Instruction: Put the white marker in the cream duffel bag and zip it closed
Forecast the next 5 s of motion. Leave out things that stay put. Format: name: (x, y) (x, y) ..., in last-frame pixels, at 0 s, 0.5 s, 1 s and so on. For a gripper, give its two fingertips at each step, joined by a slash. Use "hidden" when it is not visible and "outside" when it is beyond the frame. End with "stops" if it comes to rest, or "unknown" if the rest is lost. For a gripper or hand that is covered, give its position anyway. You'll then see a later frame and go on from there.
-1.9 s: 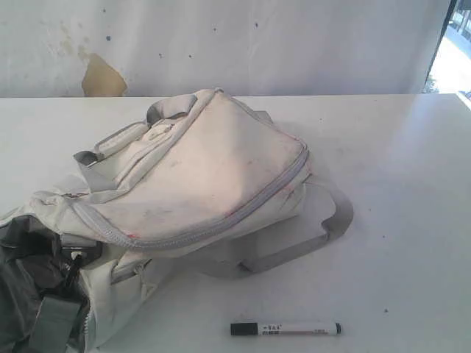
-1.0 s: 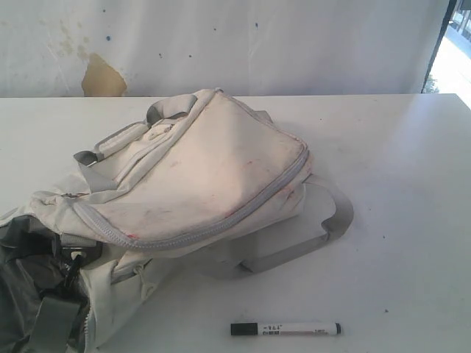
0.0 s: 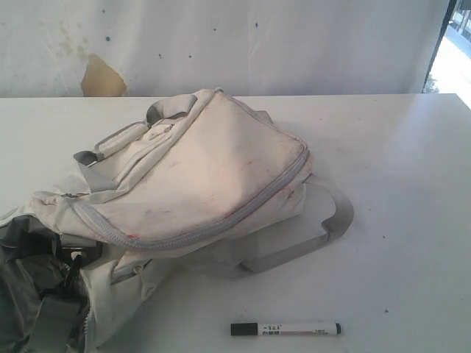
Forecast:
cream duffel bag: (156, 210) (156, 210) (156, 210) (156, 210) (158, 211) (162, 208) (164, 204) stops
robot's left gripper: outside outside/(10, 181) (31, 175)/(79, 156) (37, 195)/(84, 182) (42, 221)/(73, 208) (79, 180)/(80, 179) (88, 105)/(89, 104) stops
robot's right gripper: outside (428, 132)/(466, 143) (422, 139)/(460, 149) (421, 140)/(459, 149) (421, 141)/(459, 151) (416, 153)/(454, 160) (333, 148)/(357, 159) (190, 125)/(214, 142) (105, 102)/(129, 118) (85, 108)/(106, 128) (82, 118)/(88, 123)

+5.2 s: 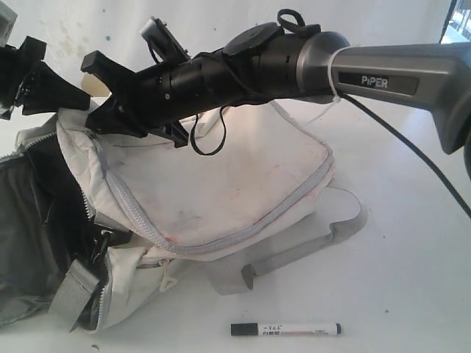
cream duffel bag: (165, 200) (164, 203) (162, 205) (160, 207) (155, 208) (153, 209) stops
robot's left gripper: (92, 105)/(92, 105) (81, 123)/(81, 122) (57, 123)/(58, 122) (52, 128)/(53, 127) (31, 138)/(31, 137) (32, 137)/(33, 136) (12, 144)/(51, 127) (108, 119)/(118, 141) (152, 174)/(148, 214) (152, 164)/(155, 199) (162, 182)/(163, 205)
robot's right gripper: (87, 126)/(89, 127) (99, 142)/(101, 142) (112, 156)/(114, 156) (123, 169)/(125, 169) (151, 201)/(153, 201) (185, 202)/(187, 201) (190, 207)/(192, 207) (179, 185)/(181, 184) (177, 177)/(179, 177) stops

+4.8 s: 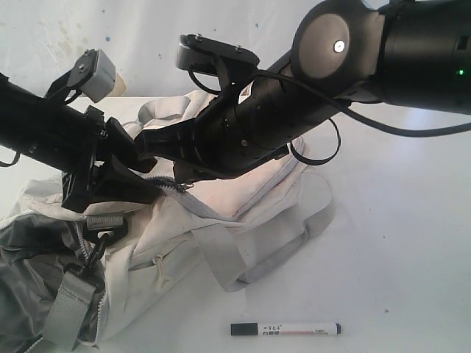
robot's left gripper: (156, 167)/(158, 202) (163, 200)/(163, 203) (143, 179)/(143, 181) (131, 172)/(132, 173) (120, 180)/(121, 182) (98, 196)/(99, 197) (98, 184)/(99, 186) (111, 131)/(145, 141) (136, 133)/(171, 156) (116, 162)/(146, 194) (144, 171)/(163, 220)
robot's right gripper: (176, 176)/(178, 176) (177, 179)/(178, 179) (205, 178)/(206, 179) (258, 156)/(259, 156) (308, 142)/(309, 143) (322, 132)/(323, 132) (323, 128)/(324, 128) (323, 115)/(324, 115) (302, 121)/(303, 122) (291, 153)/(322, 156) (308, 170)/(341, 170)

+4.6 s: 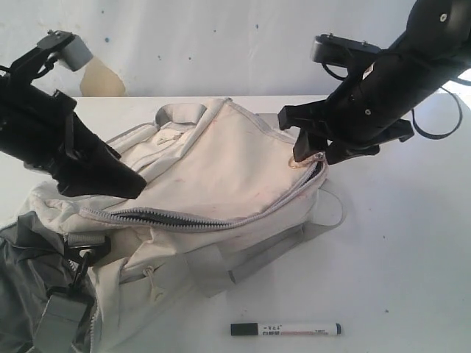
cream duffel bag: (158, 215) (158, 215) (158, 215) (158, 215) (158, 214) (156, 196) (154, 188) (152, 183) stops
robot's left gripper: (119, 162)/(147, 197) (147, 174)/(164, 218) (154, 199)/(162, 229) (163, 201)/(164, 203) (166, 121)/(167, 122) (124, 55)/(126, 55) (100, 33)/(102, 33) (104, 25)/(106, 25) stops
robot's right gripper: (294, 157)/(325, 160) (311, 170)/(345, 170) (315, 169)/(349, 168) (315, 169)/(349, 167) (329, 202)/(359, 191) (328, 205)/(353, 190) (318, 209)/(340, 192) (303, 312)/(314, 283) (264, 336)/(277, 302) outside/(274, 328) (270, 345)/(275, 333)

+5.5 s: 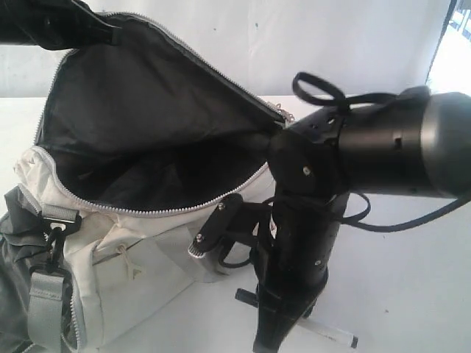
cream duffel bag: (152, 182) (152, 182) (152, 182) (152, 183) (153, 185) (154, 192) (156, 204) (158, 213) stops
white marker with black cap: (297, 318) (223, 180) (172, 124) (185, 175) (206, 192) hidden hidden hidden hidden hidden hidden
robot's left gripper: (104, 25)/(106, 25) (104, 25)/(106, 25) (105, 27)/(107, 27) (108, 30)/(110, 31) (108, 30)/(110, 31) (122, 40)/(123, 41) (153, 111)/(156, 114) (142, 132)/(161, 157) (202, 113)/(241, 119) (269, 87)/(294, 118) (281, 106)/(305, 137)
robot's right gripper: (275, 326)/(280, 314) (203, 182)/(210, 170) (151, 115)/(160, 105) (174, 144)/(183, 135) (168, 153)/(198, 126) (214, 142)/(215, 142) (268, 141)/(270, 140) (297, 139)/(304, 138) (332, 134)/(343, 136) (380, 138)/(391, 140) (385, 153)/(396, 155)

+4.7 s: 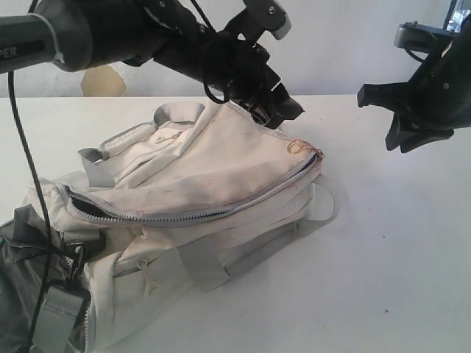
robot's left gripper: (278, 83)/(302, 118) (282, 119)/(302, 145) (284, 109)/(304, 142) (291, 125)/(300, 156) (303, 140)/(308, 165) (306, 160)/(310, 175) (293, 166)/(294, 168) (294, 154)/(297, 162) (304, 150)/(307, 173) (305, 158)/(309, 181) (311, 162)/(314, 185)
robot's right gripper: (384, 147)/(396, 149) (385, 154)/(396, 156) (384, 152)/(396, 154) (384, 151)/(396, 153) (384, 151)/(395, 153) (375, 145)/(386, 148) (353, 124)/(370, 130) (340, 134)/(358, 142) stops

